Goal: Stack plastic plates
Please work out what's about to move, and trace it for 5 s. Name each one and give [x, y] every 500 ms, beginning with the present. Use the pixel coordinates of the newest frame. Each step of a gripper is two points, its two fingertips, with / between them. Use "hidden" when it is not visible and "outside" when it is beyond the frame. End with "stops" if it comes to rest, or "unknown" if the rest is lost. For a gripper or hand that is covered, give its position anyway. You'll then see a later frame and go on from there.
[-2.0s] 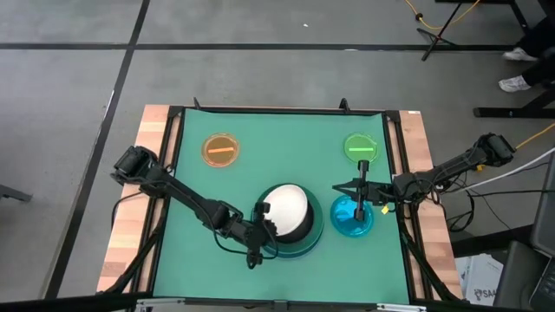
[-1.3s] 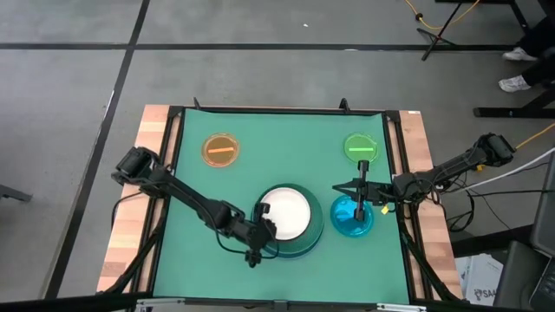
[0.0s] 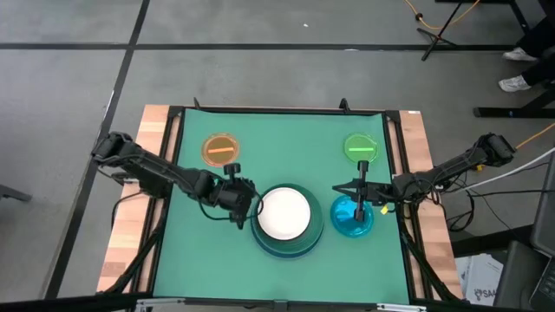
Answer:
translucent orange plate: [220, 150] [220, 150] [220, 150] [221, 149] [220, 148] [222, 148] [233, 153] [251, 164] [267, 180] [277, 194] [283, 205]
robot's left gripper: [250, 188]/[250, 193] [236, 173]/[237, 178] [224, 165]/[226, 169] [221, 163]/[222, 167] [221, 165]/[222, 166] [222, 164]/[222, 164] [232, 169]/[232, 169] [246, 181]/[246, 181] [258, 198]/[258, 198] [268, 214]/[268, 214] [277, 225]/[277, 225]

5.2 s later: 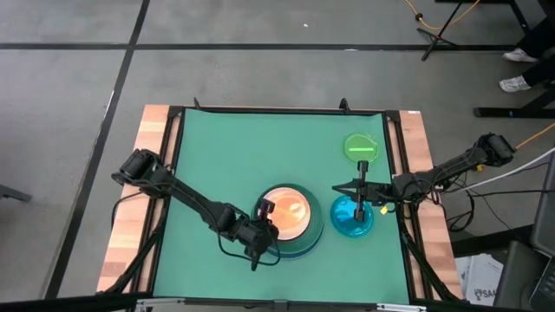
robot's left gripper: [276, 228]/[276, 228] [275, 230]/[275, 231] [275, 230]/[274, 235] [273, 230]/[272, 235] [273, 232]/[272, 238] [266, 218]/[265, 224] [260, 213]/[259, 219] [262, 208]/[261, 213] [264, 199]/[264, 205] stops
robot's right gripper: [333, 188]/[333, 188] [333, 188]/[333, 188] [333, 188]/[333, 188] [333, 188]/[333, 188] [333, 188]/[333, 188] [333, 183]/[333, 183] [338, 164]/[338, 164] [332, 158]/[332, 158] [335, 155]/[335, 155] [339, 160]/[343, 157] [344, 158]/[351, 153]

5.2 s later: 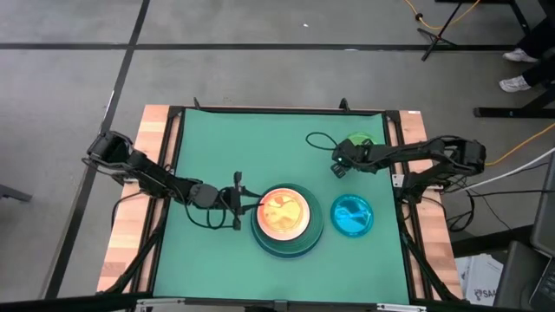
translucent light green plate: [361, 148] [359, 146] [352, 146] [335, 156] [313, 171] [294, 185] [288, 200] [284, 207] stops
robot's right gripper: [344, 158]/[350, 154] [348, 155]/[349, 155] [346, 157]/[346, 157] [324, 162]/[324, 162] [309, 184]/[309, 184] [301, 202]/[301, 202] [301, 216]/[301, 216] [296, 223]/[296, 223] [295, 223]/[295, 223] [293, 223]/[293, 223] [294, 228]/[292, 221]

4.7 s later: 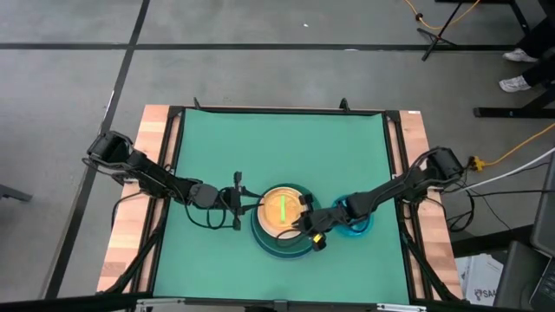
translucent blue plate: [352, 216] [352, 216] [352, 216] [352, 216] [352, 216] [351, 215] [347, 213] stops
translucent blue plate: [352, 216] [352, 216] [352, 216] [352, 216] [352, 216] [351, 215] [347, 213] stops
robot's right gripper: [293, 225]/[293, 224] [296, 227]/[295, 220] [323, 234]/[323, 227] [333, 237]/[334, 230] [337, 231]/[338, 225] [338, 233]/[340, 227] [339, 230]/[339, 230] [341, 229]/[341, 228] [341, 225]/[341, 224] [339, 229]/[340, 224] [346, 205]/[349, 198]

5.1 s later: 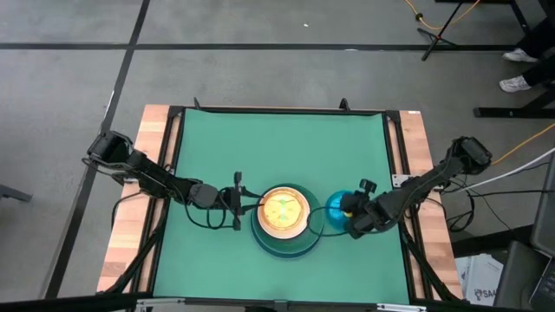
translucent blue plate: [346, 211] [346, 211] [349, 210] [352, 208] [349, 212] [346, 218] [347, 228] [346, 225] [346, 213] stops
translucent blue plate: [346, 211] [346, 211] [349, 210] [352, 208] [349, 212] [347, 219] [348, 229] [345, 240] stops
robot's right gripper: [346, 207]/[349, 200] [359, 211]/[362, 205] [359, 198]/[364, 193] [359, 198]/[361, 195] [361, 196]/[361, 196] [355, 197]/[355, 197] [356, 206]/[356, 206] [355, 202]/[355, 202] [355, 193]/[356, 193] [354, 206]/[358, 199] [341, 237]/[341, 229]

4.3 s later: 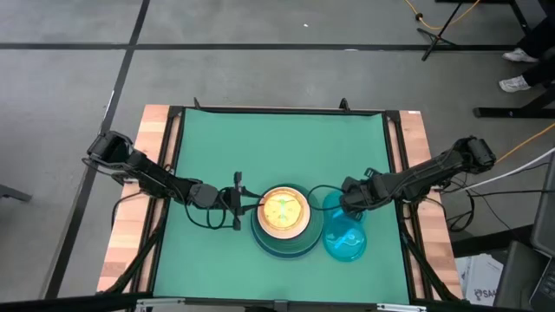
translucent blue plate: [343, 211] [343, 210] [343, 209] [343, 209] [338, 205] [333, 201] [326, 199] [311, 202] [296, 205] [283, 207] [282, 208]
robot's right gripper: [355, 196]/[358, 191] [342, 228]/[343, 220] [340, 235]/[341, 227] [341, 231]/[341, 223] [342, 224]/[342, 223] [342, 219]/[342, 218] [326, 220]/[326, 220] [310, 225]/[310, 225] [299, 226]/[299, 226] [294, 224]/[294, 224] [291, 224]/[291, 224]

